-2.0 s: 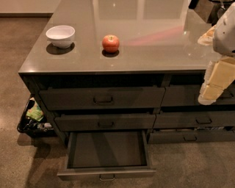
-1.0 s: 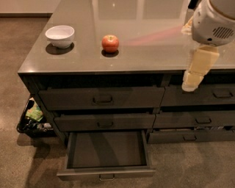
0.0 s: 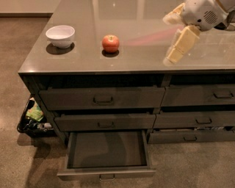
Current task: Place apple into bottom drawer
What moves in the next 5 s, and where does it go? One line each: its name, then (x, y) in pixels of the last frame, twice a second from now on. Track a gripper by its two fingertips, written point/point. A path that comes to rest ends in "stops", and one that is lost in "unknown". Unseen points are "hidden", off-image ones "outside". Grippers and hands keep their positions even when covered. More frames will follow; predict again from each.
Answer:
red apple: (111, 44) (111, 44) (111, 44) (111, 44) (111, 44) (111, 44) (111, 44) (110, 44) (107, 44) (105, 45) (100, 46)
robot gripper: (167, 64)/(164, 20) (162, 62)/(161, 19) (156, 61)/(157, 22) (146, 61)/(149, 26) (133, 57)/(141, 23) (122, 54)/(133, 21) (120, 56)/(130, 25) (112, 58)/(122, 30) (104, 60)/(116, 32) (97, 61)/(109, 35) (90, 64)/(102, 37)

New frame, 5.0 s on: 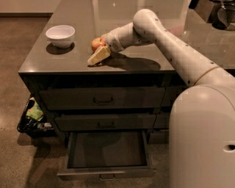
red apple: (100, 46) (99, 46) (97, 46) (95, 46) (94, 46) (96, 43) (100, 38) (110, 31) (122, 26) (135, 25) (149, 27)
robot gripper: (90, 64)/(102, 37) (90, 63)/(101, 38) (89, 61)/(97, 40) (88, 59)/(94, 42) (88, 58)/(93, 43) (91, 55)/(95, 40) (97, 50)/(99, 35) (107, 44)/(110, 27) (119, 40)/(121, 22) (131, 39)/(134, 20) (144, 43)/(148, 22)

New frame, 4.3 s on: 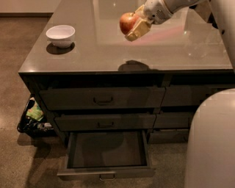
red apple: (130, 24) (145, 26) (159, 29) (175, 33) (185, 46) (190, 63) (191, 80) (190, 82) (183, 94) (174, 111) (167, 122)
robot gripper: (127, 38)/(130, 20) (140, 42)/(144, 22) (153, 46)/(157, 24) (167, 51)/(172, 27) (176, 64)/(182, 39) (180, 79)/(186, 55) (181, 94)/(186, 73) (180, 95)/(186, 75) (174, 106)/(179, 89) (166, 122)/(171, 107) (159, 132)/(163, 119)

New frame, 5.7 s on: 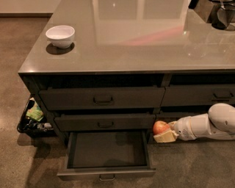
red apple: (162, 129) (156, 135) (148, 143) (142, 146) (138, 147) (134, 146) (131, 146) (127, 146) (124, 147) (123, 147) (122, 148)
robot gripper: (155, 138)/(158, 126) (149, 144)/(152, 132) (141, 151)/(145, 140) (135, 153)/(138, 143) (131, 154)/(134, 144) (128, 153)/(131, 144) (126, 153)/(128, 143) (122, 152)/(124, 143) (119, 153)/(121, 144) (117, 153)/(120, 145) (117, 153)/(119, 145)

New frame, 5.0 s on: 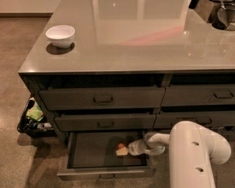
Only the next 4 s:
red apple: (122, 148) (121, 147) (118, 144) (118, 145) (118, 146) (118, 146) (118, 146) (116, 150) (111, 161)
robot gripper: (117, 153)/(119, 145) (116, 152)/(118, 145) (113, 150)/(115, 142) (113, 150)/(115, 143) (113, 151)/(115, 144) (114, 151)/(115, 144) (114, 151)/(115, 144) (113, 151)/(116, 144) (110, 152)/(118, 142)

